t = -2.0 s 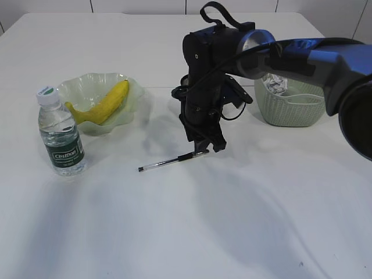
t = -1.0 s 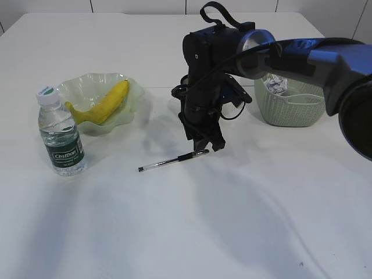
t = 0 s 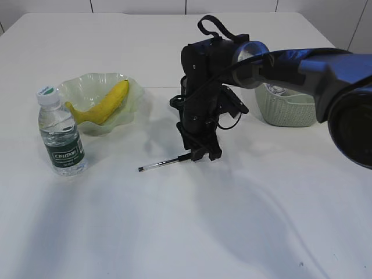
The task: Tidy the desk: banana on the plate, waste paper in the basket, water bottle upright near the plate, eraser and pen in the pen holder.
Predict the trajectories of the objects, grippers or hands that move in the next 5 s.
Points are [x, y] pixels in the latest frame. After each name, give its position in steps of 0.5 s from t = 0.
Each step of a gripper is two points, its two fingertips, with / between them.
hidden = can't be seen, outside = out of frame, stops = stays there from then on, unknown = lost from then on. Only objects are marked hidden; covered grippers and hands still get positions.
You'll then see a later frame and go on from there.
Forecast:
robot's right gripper: [190, 147]/[197, 157] [189, 147]/[195, 156] [191, 146]/[197, 155] [189, 147]/[195, 156] [185, 149]/[191, 158] [183, 152]/[186, 157] [187, 153]/[189, 157] [188, 155]/[190, 159] [188, 155]/[190, 159] [188, 155]/[191, 160] [188, 157]/[192, 162]

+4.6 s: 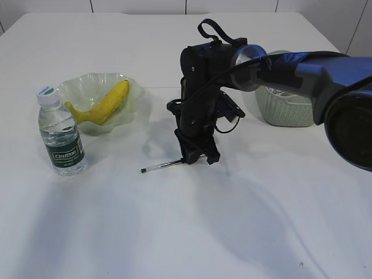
clear pen with black grip: [176, 162] [177, 163] [178, 163] [179, 163] [180, 159] [181, 151] [182, 146] [183, 128] [183, 102] [188, 93] [209, 64]
robot's right gripper: [188, 155]/[191, 160] [188, 157]/[192, 162] [190, 156]/[194, 161] [193, 156]/[195, 159] [192, 155]/[194, 158] [191, 141]/[194, 143] [193, 141]/[196, 144] [192, 120]/[195, 122] [192, 92]/[195, 95] [201, 83]/[204, 86] [217, 48]/[220, 51]

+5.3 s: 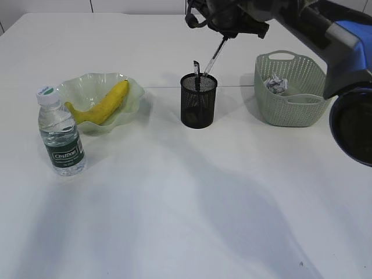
clear pen with black grip: [221, 47] [216, 45] [211, 44] [208, 48] [206, 58] [205, 68] [202, 75] [200, 83] [198, 88] [197, 89] [196, 91]
robot's right gripper: [229, 31]/[233, 33] [224, 1]/[228, 1] [218, 9]/[222, 9] [212, 26]/[216, 27] [208, 50]/[212, 51] [208, 52]/[212, 53] [208, 52]/[212, 52] [208, 52]/[212, 52] [204, 50]/[214, 51] [208, 53]/[218, 54] [212, 10]/[223, 11]

